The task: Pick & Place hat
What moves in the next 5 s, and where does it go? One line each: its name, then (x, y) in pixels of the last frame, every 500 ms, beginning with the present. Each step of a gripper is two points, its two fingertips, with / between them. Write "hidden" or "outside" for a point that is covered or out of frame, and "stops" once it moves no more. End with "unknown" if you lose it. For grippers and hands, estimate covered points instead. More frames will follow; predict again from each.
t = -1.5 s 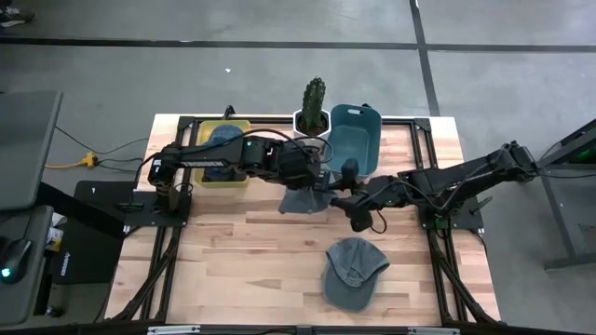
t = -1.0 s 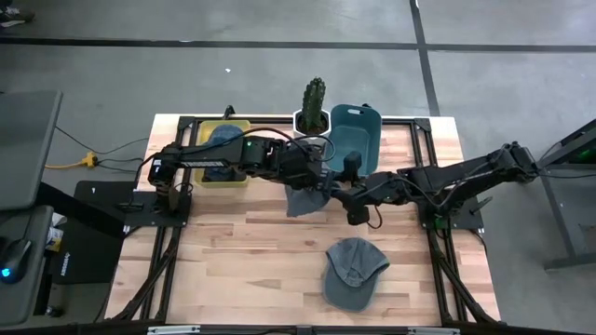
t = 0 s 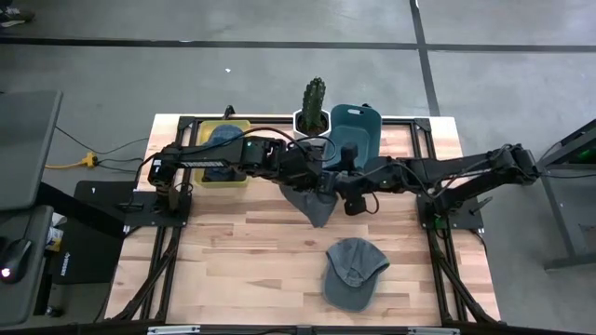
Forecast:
gray baseball cap: (310, 194) (313, 193) (316, 193) (325, 187) (342, 171) (350, 157) (349, 147) (348, 142) (349, 145) (351, 149) (350, 150)
robot's left gripper: (320, 184)/(320, 184) (320, 184)/(320, 184) (320, 184)/(320, 184) (314, 170)/(323, 173) (278, 155)/(287, 157) (257, 149)/(264, 152) (266, 164)/(271, 168) (285, 168)/(287, 173) stops
robot's right gripper: (323, 183)/(322, 170) (323, 179)/(323, 178) (325, 178)/(325, 177) (332, 176)/(332, 175) (357, 161)/(357, 160) (364, 144)/(364, 144) (369, 130)/(369, 129) (365, 125)/(366, 125) (363, 136)/(363, 136) (363, 146)/(363, 145) (362, 150)/(362, 150)

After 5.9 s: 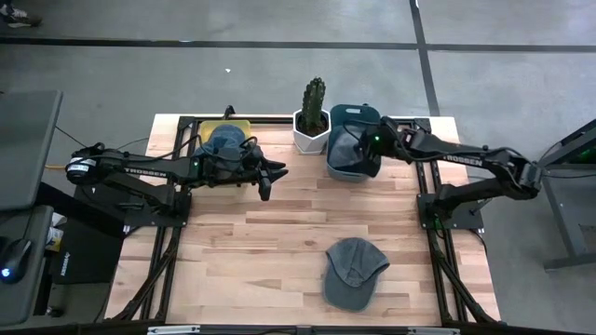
robot's left gripper: (286, 167)/(288, 171) (286, 167)/(288, 171) (287, 173)/(289, 177) (297, 189)/(298, 193) (309, 218)/(311, 220) (318, 239)/(323, 241) (319, 242)/(331, 245) (320, 254)/(333, 257) (324, 255)/(337, 257) (336, 260)/(348, 262) (332, 267)/(343, 269)
robot's right gripper: (361, 149)/(366, 139) (364, 146)/(368, 136) (366, 149)/(369, 139) (382, 184)/(383, 175) (399, 211)/(400, 201) (409, 226)/(408, 216) (405, 229)/(402, 220) (403, 229)/(400, 219) (399, 227)/(397, 217) stops

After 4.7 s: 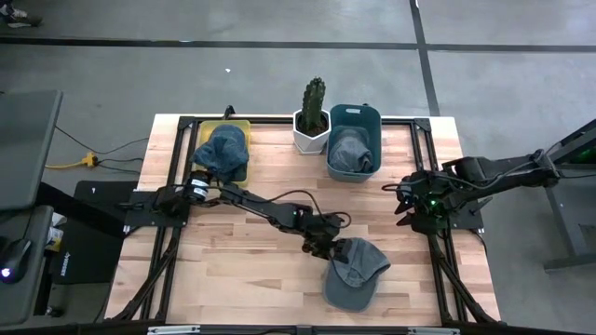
gray baseball cap: (355, 274) (356, 273) (358, 273) (357, 259) (359, 242) (359, 235) (359, 232) stops
robot's left gripper: (335, 262)/(348, 264) (331, 267)/(337, 268) (337, 264)/(337, 264) (337, 254)/(337, 254) (338, 239)/(338, 239) (338, 231)/(338, 231) stops
robot's right gripper: (397, 225)/(395, 215) (397, 225)/(395, 215) (396, 225)/(394, 215) (396, 225)/(394, 215) (387, 216)/(384, 204) (381, 208)/(379, 196) (376, 209)/(374, 195) (370, 214)/(367, 199) (361, 224)/(356, 211) (359, 219)/(357, 212) (358, 215)/(358, 215)

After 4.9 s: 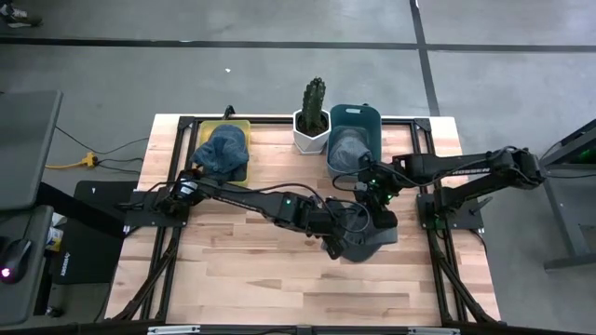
gray baseball cap: (361, 230) (365, 227) (369, 218) (373, 201) (373, 181) (375, 158) (370, 139) (367, 131) (360, 128) (358, 137) (356, 145)
robot's left gripper: (339, 229)/(339, 229) (337, 228)/(342, 236) (307, 211)/(316, 224) (295, 210)/(304, 222) (288, 205)/(298, 216) (282, 200)/(290, 209) (286, 189)/(290, 196) (288, 180)/(289, 188) (269, 171)/(269, 178) stops
robot's right gripper: (358, 215)/(358, 215) (360, 216)/(359, 216) (365, 213)/(365, 213) (372, 197)/(372, 197) (378, 168)/(378, 168) (371, 148)/(371, 148) (368, 120)/(368, 120) (363, 106)/(363, 106) (359, 103)/(359, 103) (356, 110)/(356, 110) (362, 126)/(362, 126)

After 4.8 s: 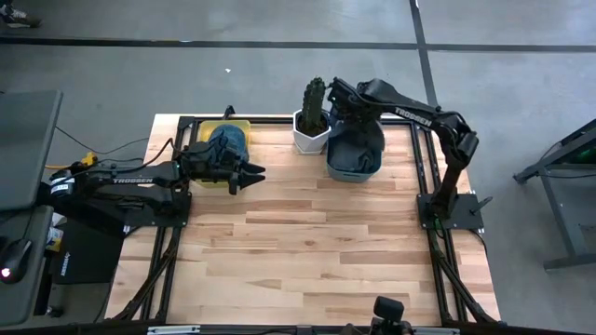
gray baseball cap: (357, 142) (355, 149) (355, 153) (356, 157) (356, 159) stops
robot's left gripper: (265, 171)/(266, 178) (265, 171)/(266, 178) (265, 171)/(266, 178) (265, 172)/(266, 178) (265, 172)/(266, 178) (259, 168)/(259, 175) (251, 169)/(252, 176) (246, 169)/(246, 176) stops
robot's right gripper: (360, 118)/(360, 118) (364, 135)/(364, 135) (353, 149)/(353, 149) (357, 157)/(357, 157) (357, 163)/(356, 160) (355, 166)/(353, 157) (341, 161)/(340, 151) (336, 160)/(334, 150) (337, 163)/(335, 153) (338, 162)/(338, 161) (343, 168)/(343, 168)

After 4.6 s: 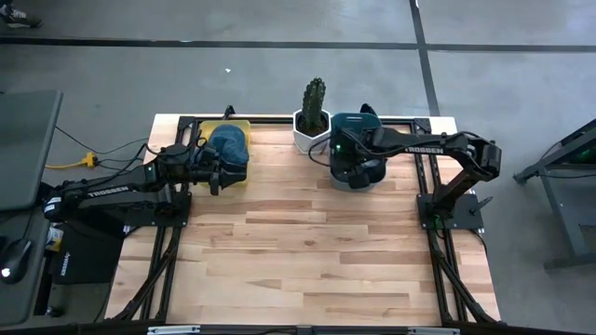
robot's left gripper: (245, 169)/(246, 176) (245, 169)/(246, 176) (245, 169)/(246, 176) (245, 170)/(246, 176) (245, 170)/(246, 176) (245, 170)/(246, 176) (245, 170)/(246, 177) (244, 167)/(245, 173) (233, 155)/(236, 162) (224, 160)/(226, 167) (230, 164)/(230, 170)
robot's right gripper: (341, 163)/(341, 163) (342, 170)/(342, 170) (340, 168)/(339, 168) (345, 170)/(344, 162) (368, 151)/(369, 145) (381, 157)/(381, 156) (373, 167)/(373, 167) (370, 162)/(370, 162) (372, 162)/(372, 162) (384, 161)/(384, 161) (388, 162)/(388, 162)

